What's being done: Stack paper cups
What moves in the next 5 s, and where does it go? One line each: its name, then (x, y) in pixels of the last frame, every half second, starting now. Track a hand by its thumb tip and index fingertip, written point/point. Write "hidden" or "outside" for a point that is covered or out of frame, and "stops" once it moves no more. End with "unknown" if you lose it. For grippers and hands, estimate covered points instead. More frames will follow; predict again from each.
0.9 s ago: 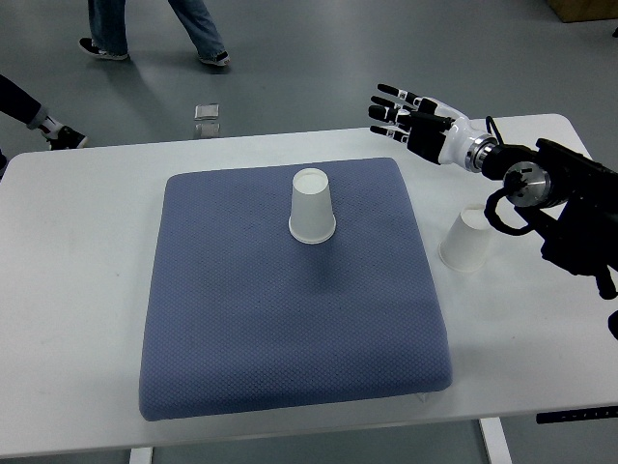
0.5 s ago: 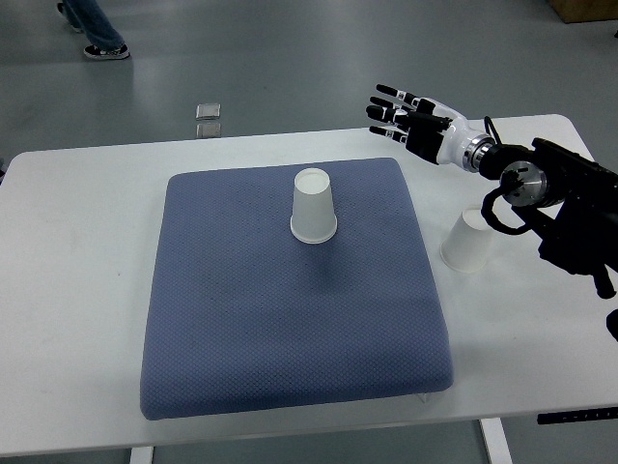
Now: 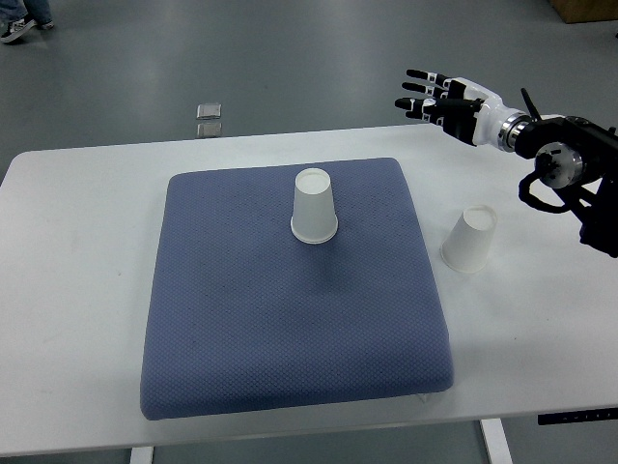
white paper cup: (468, 239) (468, 239) (468, 239) (468, 239) (468, 239) (472, 208) (398, 145) (352, 145) (325, 157) (314, 169) (313, 196)
black and white robot hand: (398, 102)/(407, 72) (455, 151)/(450, 99) (478, 207)/(452, 158) (484, 234)/(453, 194) (477, 241)/(454, 214) (479, 212)/(458, 189) (409, 147)/(383, 123) (361, 147)/(333, 124) (332, 159)/(304, 139) (322, 169)/(289, 143) (325, 188)/(277, 146)

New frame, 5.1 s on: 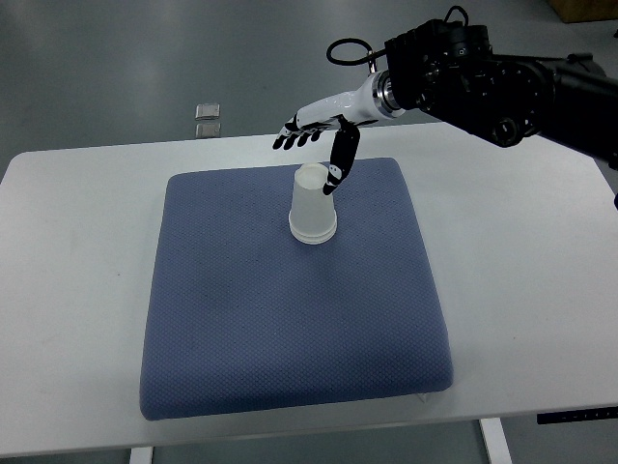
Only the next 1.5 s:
black and white robot hand: (325, 192)/(274, 147) (346, 176)/(316, 137) (367, 159)/(358, 128) (387, 142)/(400, 118)

